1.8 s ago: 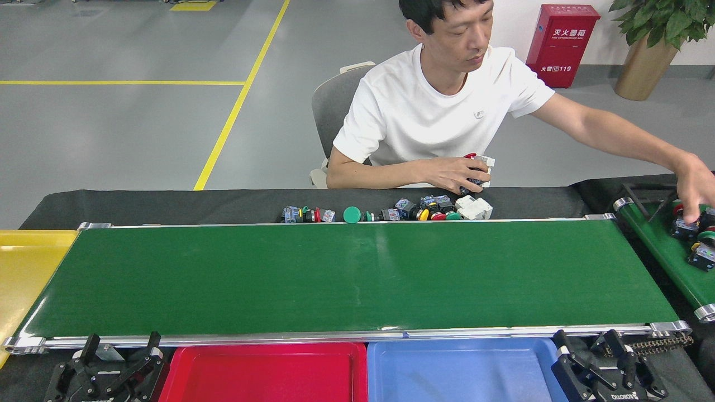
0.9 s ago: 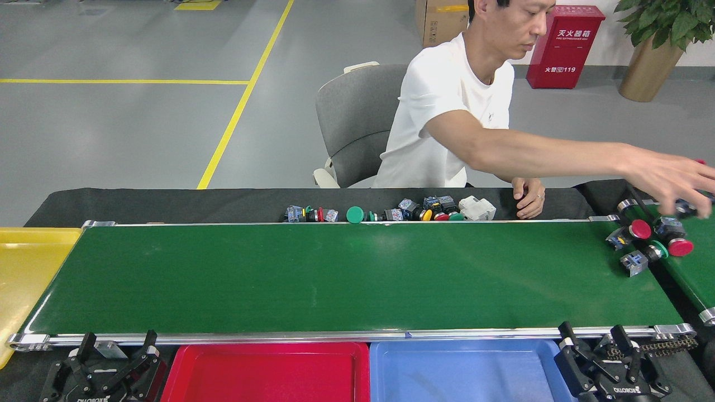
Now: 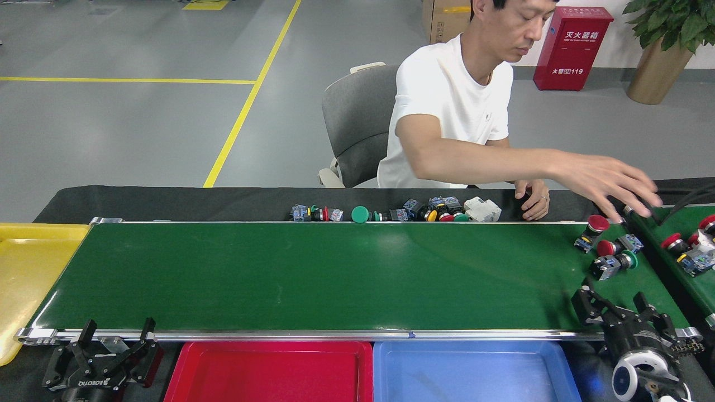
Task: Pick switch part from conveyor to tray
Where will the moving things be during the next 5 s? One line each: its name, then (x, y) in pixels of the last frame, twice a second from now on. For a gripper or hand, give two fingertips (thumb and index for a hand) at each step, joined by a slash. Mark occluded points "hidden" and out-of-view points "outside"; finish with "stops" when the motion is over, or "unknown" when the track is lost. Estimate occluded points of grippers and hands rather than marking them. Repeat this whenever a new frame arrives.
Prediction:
green push-button switch: (614, 265) (602, 269) (598, 271) (590, 261) (508, 267) (384, 316) hidden hidden hidden hidden hidden
red push-button switch: (591, 233) (579, 238) (566, 239) (545, 239) (518, 236) (497, 236) (478, 236) (451, 234) (427, 233) (408, 233) (388, 233)
red push-button switch: (620, 246) (608, 251) (597, 253) (580, 251) (556, 248) (535, 247) (516, 248) (489, 246) (466, 245) (447, 245) (427, 243)
red push-button switch: (686, 252) (641, 280) (636, 277) (624, 271) (594, 268) (570, 269) (551, 269) (522, 266) (498, 266) (478, 265) (455, 262)
red push-button switch: (711, 231) (697, 239) (655, 250) (625, 250) (598, 246) (576, 247) (557, 248) (530, 245) (506, 245) (486, 245) (465, 243)
white circuit breaker: (704, 246) (692, 259) (678, 267) (657, 270) (630, 267) (608, 267) (590, 268) (561, 265) (536, 265) (516, 264) (495, 263)
yellow push-button switch: (420, 210) (430, 212) (454, 211) (466, 210) (469, 211) (498, 198) (668, 226) (630, 271) (607, 271) (587, 272) (566, 272)
red push-button switch: (441, 209) (450, 211) (469, 211) (479, 209) (482, 209) (511, 192) hidden (652, 274) (630, 275) (610, 276) (590, 276)
green push-button switch: (457, 209) (466, 211) (482, 211) (491, 209) (493, 209) (524, 192) hidden (674, 275) (651, 278) (631, 280) (611, 280)
white circuit breaker: (481, 210) (491, 212) (510, 213) (518, 212) (518, 209) (527, 209) (534, 210) (529, 209) (526, 203) (645, 243) (691, 266)
green switch with yellow band: (390, 216) (401, 217) (407, 217) (406, 217) (402, 216) (403, 216) (404, 216) (400, 216) (400, 216) (403, 216) (407, 216)
green push-button switch: (360, 214) (369, 214) (376, 214) (377, 214) (372, 213) (373, 213) (374, 213) (370, 213) (369, 213) (372, 213) (378, 211)
red push-button switch: (333, 214) (343, 213) stops
green push-button switch: (312, 214) (321, 212) stops
yellow push-button switch: (302, 213) (312, 211) stops
red push-button switch: (309, 213) (319, 211) stops
hand on the left: (623, 203)/(660, 203) (426, 185)/(415, 190) (450, 194)/(447, 201) (469, 197)/(473, 205) (484, 196)/(491, 206) (518, 185)/(530, 193) (687, 223)/(713, 231) (613, 212)/(640, 220) (431, 204)/(413, 211) (418, 201)/(399, 205) (400, 191)/(383, 195)
hand on the right: (518, 195)/(524, 208) (458, 192)/(478, 208) (471, 194)/(477, 215) (481, 197)/(480, 214) (495, 199)/(494, 212) (528, 206)/(532, 217) (522, 201)/(546, 214) (514, 197)/(543, 212) (518, 189)/(542, 207) (624, 228)/(653, 227) (561, 228)/(574, 225)
robot's left gripper: (97, 323)/(151, 321) (110, 320)/(163, 320) (123, 319)/(175, 320) (123, 317)/(175, 319) (121, 317)/(174, 318) (123, 318)/(175, 320) (125, 321)/(177, 323) (124, 329)/(175, 332) (123, 329)/(175, 332) (127, 324)/(179, 327) (131, 317)/(182, 320)
robot's right gripper: (635, 294)/(586, 281) (623, 287)/(577, 273) (618, 272)/(580, 260) (595, 261)/(574, 257) (531, 242)/(510, 243) (358, 311)/(323, 344) (378, 286)/(341, 315) (547, 284)/(503, 290) (582, 334)/(533, 336) (530, 303)/(481, 303) (476, 271)/(430, 270)

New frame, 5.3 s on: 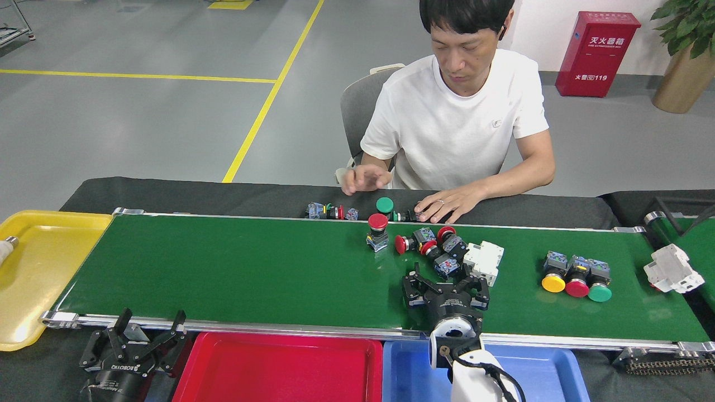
red push-button switch: (378, 232) (361, 231) (337, 230) (308, 230) (281, 231) (282, 233) (287, 280) (280, 387) (280, 392) (279, 391) (267, 395)
red push-button switch: (416, 241) (399, 240) (375, 239) (347, 238) (320, 237) (311, 233) (316, 230) (303, 228) (286, 225) (267, 225) (231, 228)
red push-button switch: (440, 259) (433, 254) (409, 259) (350, 351) (312, 382) (313, 382) (324, 381) (330, 381) (332, 380) (329, 379) (318, 381)
red push-button switch: (451, 241) (444, 238) (419, 239) (382, 250) (352, 249) (331, 248) (327, 246) (313, 244) (296, 242) (276, 241) (240, 243)
white circuit breaker: (483, 262) (475, 252) (450, 250) (420, 250) (390, 249) (370, 248) (367, 248) (354, 246) (336, 244) (315, 242) (280, 243)
yellow push-button switch: (554, 271) (536, 272) (510, 270) (479, 268) (449, 265) (428, 264) (423, 266) (408, 265) (388, 263) (365, 261) (327, 260)
red push-button switch: (578, 276) (559, 277) (534, 274) (501, 271) (471, 268) (449, 267) (445, 271) (429, 270) (412, 262) (399, 246) (360, 240)
green push-button switch: (599, 280) (581, 281) (555, 280) (522, 275) (491, 271) (469, 271) (465, 274) (449, 275) (430, 272) (412, 267) (378, 267)
white circuit breaker: (673, 269) (665, 282) (639, 280) (605, 274) (572, 268) (551, 268) (549, 276) (535, 279) (515, 278) (491, 275) (453, 269)
green switch with yellow band: (410, 216) (413, 213) (426, 209) (444, 202) (453, 209) (606, 228) (595, 277) (572, 275) (552, 274) (528, 271) (488, 263)
green push-button switch: (384, 209) (390, 205) (418, 201) (440, 191) (448, 200) (603, 221) (607, 264) (608, 270) (589, 270) (565, 268) (524, 258)
red push-button switch: (349, 213) (364, 210) (409, 204) (457, 211) (466, 212) (621, 232) (637, 280) (626, 283) (606, 283) (583, 280) (541, 270)
green push-button switch: (327, 211) (346, 209) (383, 208) (381, 208) (373, 209) (372, 209) (404, 211) (461, 212) (548, 223) (658, 259) (592, 252)
yellow push-button switch: (318, 210) (339, 209) (378, 209) (375, 209) (367, 209) (368, 209) (404, 212) (475, 210) (566, 212) (670, 247) (618, 249)
red push-button switch: (325, 210) (346, 208) (390, 205) (388, 206) (378, 207) (378, 207) (411, 209) (468, 208) (551, 218) (658, 265) (615, 259)
green push-button switch: hidden hidden hidden hidden hidden hidden hidden (465, 219) (554, 233) (676, 272) (628, 298)
hand on the left: (388, 181)/(373, 188) (374, 210)/(351, 215) (402, 205)/(384, 212) (405, 202)/(394, 208) (400, 205)/(384, 211) (400, 205)/(385, 210) (432, 206)/(414, 212) (481, 203)/(468, 214) (561, 209)/(570, 225) (660, 242)/(696, 250) (575, 193)/(594, 200)
hand on the right: (422, 203)/(416, 211) (405, 202)/(407, 219) (421, 207)/(423, 220) (439, 198)/(441, 211) (440, 202)/(449, 216) (586, 223)/(620, 231) (542, 236)/(576, 244) (483, 199)/(484, 213) (551, 199)/(568, 213) (637, 222)/(678, 235) (594, 209)/(633, 222)
robot's left gripper: (131, 310)/(181, 313) (134, 306)/(184, 308) (126, 265)/(175, 268) (226, 246)/(264, 260) (264, 234)/(301, 245) (288, 238)/(289, 238) (277, 270)/(299, 287) (207, 308)/(249, 329) (157, 263)/(203, 271) (230, 240)/(267, 252) (232, 244)/(247, 247)
robot's right gripper: (462, 266)/(418, 266) (443, 254)/(429, 255) (410, 258)/(396, 261) (370, 330)/(333, 365) (437, 279)/(398, 301) (548, 306)/(500, 308) (570, 339)/(519, 341) (493, 297)/(447, 303) (444, 269)/(401, 274) (411, 260)/(402, 262) (372, 273)/(361, 279)

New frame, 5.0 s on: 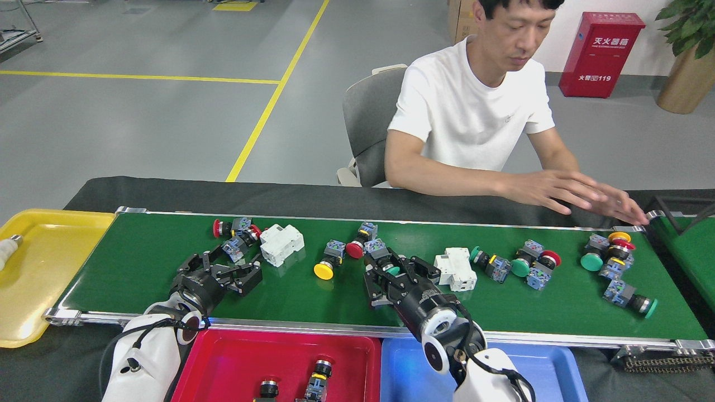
red push-button switch: (232, 228) (210, 228) (204, 223) (173, 227) (137, 232) (110, 235) (107, 228) (128, 217) (117, 216) (95, 222) (67, 229)
red push-button switch: (318, 381) (319, 381) (327, 381) (321, 382) (312, 383) (308, 383) (316, 382) (333, 379) (330, 380) (320, 381) (306, 383)
red push-button switch: (241, 243) (229, 242) (232, 377) (227, 391) (216, 396) (212, 397) (222, 393) (241, 382) (237, 386) (227, 390) (217, 394)
white circuit breaker: (281, 243) (266, 234) (259, 231) (228, 233) (193, 238) (166, 241) (160, 234) (176, 221) (149, 220) (109, 230) (60, 248)
yellow push-button switch: (328, 260) (305, 259) (295, 256) (264, 257) (230, 261) (211, 260) (219, 246) (281, 390) (281, 399) (276, 400) (267, 401)
red push-button switch: (362, 240) (338, 239) (330, 238) (298, 238) (266, 241) (242, 243) (246, 234) (257, 226) (229, 226) (195, 230) (160, 236)
green push-button switch: (383, 258) (315, 365) (293, 352) (285, 355) (274, 360) (269, 360) (279, 356) (299, 349) (294, 351) (284, 355) (273, 358)
white circuit breaker: (455, 269) (430, 268) (419, 269) (387, 267) (352, 267) (325, 267) (313, 265) (318, 259) (290, 258) (255, 260) (220, 264)
green switch with yellow band: (490, 264) (466, 263) (456, 265) (425, 263) (390, 260) (363, 260) (351, 259) (355, 256) (328, 255) (294, 256) (259, 259)
green push-button switch: (526, 258) (501, 257) (493, 260) (462, 256) (427, 254) (400, 253) (389, 252) (394, 248) (366, 246) (332, 245) (298, 247)
red push-button switch: (543, 270) (517, 269) (508, 272) (476, 268) (441, 265) (413, 263) (401, 264) (423, 251) (403, 238) (372, 306) (341, 380)
green push-button switch: (594, 252) (570, 250) (563, 257) (531, 251) (495, 246) (467, 244) (457, 246) (462, 248) (436, 246) (400, 245) (368, 243)
yellow push-button switch: (620, 249) (595, 248) (590, 254) (557, 248) (520, 242) (493, 240) (484, 243) (491, 250) (464, 247) (428, 244) (395, 242)
red push-button switch: (617, 259) (591, 259) (584, 265) (550, 258) (512, 252) (484, 250) (474, 252) (479, 259) (446, 256) (411, 252) (377, 250)
green push-button switch: (630, 298) (603, 297) (594, 304) (561, 296) (523, 290) (494, 287) (481, 290) (487, 298) (457, 295) (421, 292) (387, 289)
hand on the left: (583, 193)/(603, 200) (483, 190)/(489, 199) (493, 191)/(498, 202) (483, 189)/(488, 200) (467, 186)/(471, 198) (460, 186)/(465, 197) (473, 186)/(477, 199) (504, 194)/(508, 206) (498, 192)/(503, 203) (485, 189)/(489, 200) (469, 186)/(474, 199)
robot's left gripper: (228, 246)/(254, 251) (239, 229)/(240, 229) (234, 332)/(266, 367) (150, 304)/(196, 319) (193, 267)/(231, 282) (221, 250)/(229, 253) (234, 237)/(238, 239) (246, 319)/(277, 354) (152, 303)/(199, 312) (166, 285)/(212, 295) (204, 274)/(246, 283)
robot's right gripper: (378, 264)/(367, 268) (339, 335)/(304, 373) (423, 292)/(384, 316) (530, 286)/(486, 289) (561, 323)/(512, 321) (490, 286)/(443, 289) (434, 275)/(391, 279) (430, 252)/(415, 253) (402, 246)/(394, 247) (380, 330)/(344, 362) (381, 313)/(344, 349)

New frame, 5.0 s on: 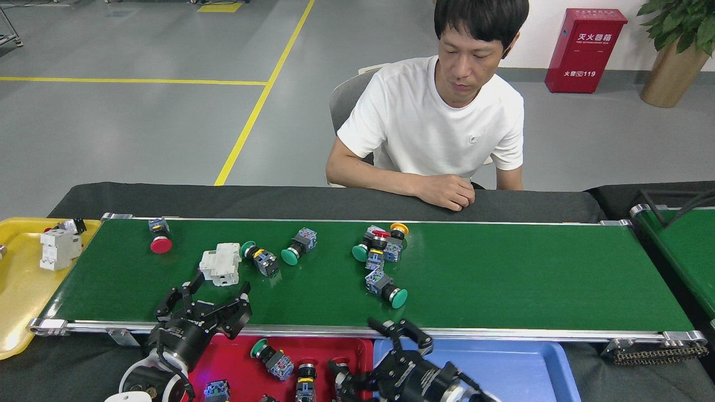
red push-button switch: (67, 229) (66, 237) (61, 240) (69, 235) (63, 237) (67, 235) (56, 233) (25, 221) hidden hidden (502, 222)
white circuit breaker: (60, 248) (53, 252) (48, 255) (56, 250) (49, 253) (49, 251) (35, 250) (76, 219) (376, 174) (536, 209) (537, 212)
red push-button switch: (160, 236) (135, 236) (109, 238) (96, 235) (73, 246) (72, 250) (58, 247) (86, 220) (359, 187) (515, 209) (512, 202)
white circuit breaker: (220, 264) (194, 261) (178, 254) (340, 289) (442, 378) (447, 382) (444, 381) (439, 380) (438, 380) (441, 381) (447, 382)
green switch with yellow band: (259, 259) (234, 259) (211, 258) (202, 256) (178, 258) (159, 257) (133, 258) (101, 262) (80, 262) (63, 262) (47, 270)
green push-button switch: (298, 247) (274, 247) (248, 248) (234, 246) (212, 246) (193, 245) (167, 247) (137, 250) (115, 250) (100, 247) (88, 243)
green push-button switch: (368, 243) (342, 244) (316, 245) (304, 243) (280, 243) (261, 242) (234, 243) (204, 245) (180, 244) (165, 243) (154, 239)
yellow push-button switch: (395, 242) (370, 241) (345, 241) (331, 239) (309, 241) (290, 240) (263, 241) (235, 242) (214, 240) (200, 237) (187, 234)
red push-button switch: (377, 250) (350, 250) (324, 251) (309, 249) (286, 250) (266, 250) (239, 251) (209, 252) (186, 248) (168, 247) (153, 245)
green push-button switch: (387, 289) (359, 288) (332, 288) (314, 287) (290, 288) (269, 288) (241, 289) (210, 289) (192, 284) (201, 297) hidden
hand on the left: (469, 186)/(474, 199) (466, 186)/(471, 198) (463, 185)/(467, 197) (449, 181)/(451, 193) (298, 170)/(283, 176) (83, 218)/(34, 207) (69, 244)/(22, 247) (101, 217)/(68, 208) (378, 157)/(373, 178) (516, 192)/(521, 208) (452, 194)/(455, 205)
robot's left gripper: (204, 274)/(246, 283) (173, 268)/(217, 266) (174, 252)/(181, 251) (346, 277)/(364, 293) (332, 287)/(369, 322) (103, 356)/(155, 359) (181, 304)/(226, 318) (194, 281)/(236, 287) (201, 260)/(205, 260) (209, 328)/(252, 346) (171, 313)/(216, 327)
robot's right gripper: (381, 313)/(344, 349) (563, 281)/(517, 281) (604, 316)/(552, 312) (604, 322)/(552, 319) (596, 323)/(545, 320) (596, 325)/(544, 322) (589, 327)/(538, 325) (574, 326)/(524, 326) (574, 326)/(524, 326) (574, 334)/(524, 334) (574, 336)/(524, 337)

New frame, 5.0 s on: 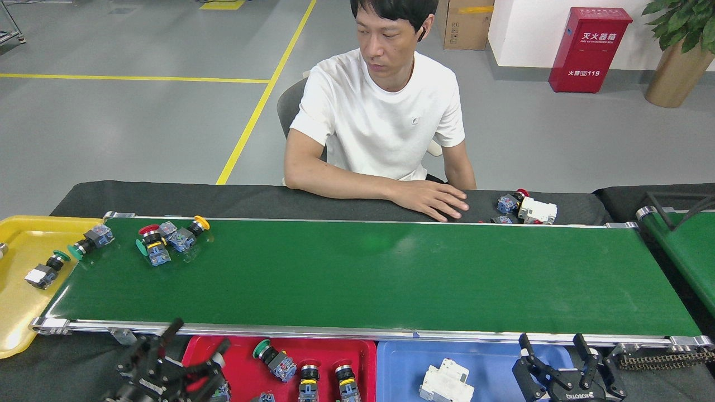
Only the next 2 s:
red push-button switch: (502, 222) (501, 222) (489, 218) (451, 210) (464, 212)
red push-button switch: (308, 384) (308, 384) (301, 385) (275, 393) (284, 389)
white circuit breaker: (537, 212) (536, 212) (524, 208) (481, 197) (494, 201)
red push-button switch: (512, 202) (511, 202) (499, 199) (458, 191) (470, 193)
green push-button switch: (275, 361) (274, 361) (267, 362) (238, 374) (248, 370)
white circuit breaker: (447, 382) (446, 382) (438, 380) (411, 374) (421, 375)
green switch with yellow band: (47, 270) (41, 272) (29, 276) (3, 291) (7, 286)
green push-button switch: (91, 242) (65, 253) (52, 260) (13, 282) (22, 271)
red push-button switch: (347, 384) (347, 384) (340, 384) (314, 386) (324, 385)
green push-button switch: (155, 239) (134, 238) (102, 243) (39, 267) (41, 262)
yellow push-button switch: (189, 234) (167, 235) (135, 239) (73, 259) (87, 242)
red push-button switch: (154, 245) (133, 245) (101, 250) (41, 272) (79, 241)
hand on the left: (464, 195)/(467, 207) (306, 186)/(303, 194) (88, 200)/(72, 195) (2, 237)/(0, 220) (21, 247)/(0, 243)
robot's left gripper: (182, 321)/(226, 339) (81, 298)/(133, 295) (93, 255)/(138, 249) (48, 279)/(68, 272) (61, 255)/(63, 254)
robot's right gripper: (574, 336)/(524, 337) (574, 336)/(524, 337) (575, 336)/(525, 336) (530, 311)/(483, 320) (525, 313)/(479, 323)

